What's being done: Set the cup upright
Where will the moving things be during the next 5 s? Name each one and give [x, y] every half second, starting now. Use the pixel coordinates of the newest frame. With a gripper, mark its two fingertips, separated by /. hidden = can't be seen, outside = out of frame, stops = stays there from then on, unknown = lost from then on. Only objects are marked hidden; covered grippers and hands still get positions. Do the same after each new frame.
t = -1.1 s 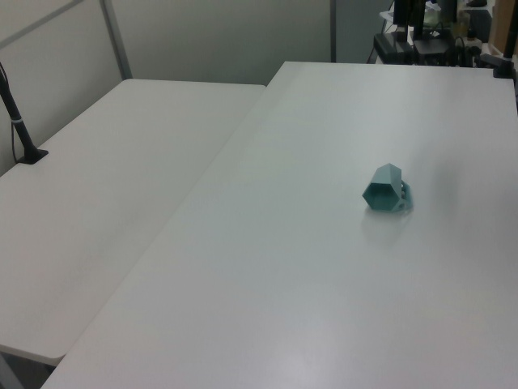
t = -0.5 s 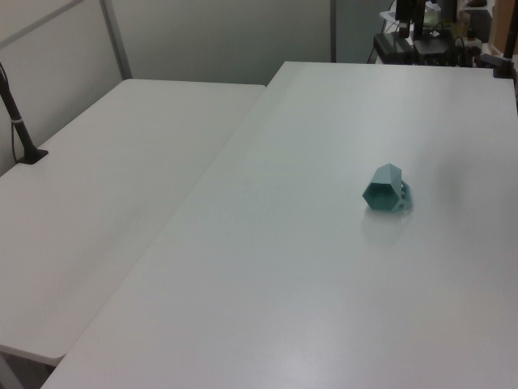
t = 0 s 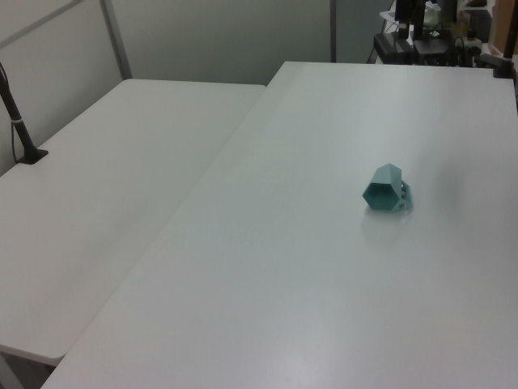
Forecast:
teal hexagonal cup: [386, 189] [386, 189] [386, 189] [386, 189] [386, 189] [386, 189] hidden hidden [388, 188] hidden [371, 157]
black robot gripper: [403, 39]/[418, 36] [390, 54]/[403, 47] [379, 93]/[386, 79] [369, 163]/[374, 144] [373, 199]/[378, 171] [379, 203]/[383, 177] [380, 197]/[384, 174] [382, 190]/[385, 174] [385, 184]/[387, 177] [379, 180]/[381, 175] [369, 162]/[373, 156]

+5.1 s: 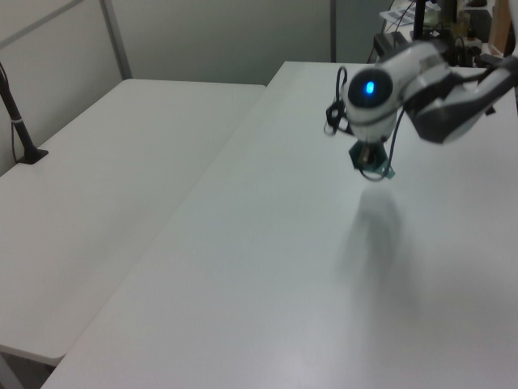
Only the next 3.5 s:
teal hexagonal cup: [371, 157] [383, 112] [374, 132] [378, 153] [378, 158] stops
black robot gripper: [367, 160]/[372, 154] [383, 103]/[389, 99] [377, 120]/[384, 117] [381, 141]/[388, 139] [380, 149]/[392, 147] [373, 145]/[392, 141] [366, 111]/[388, 100] [371, 63]/[393, 53]

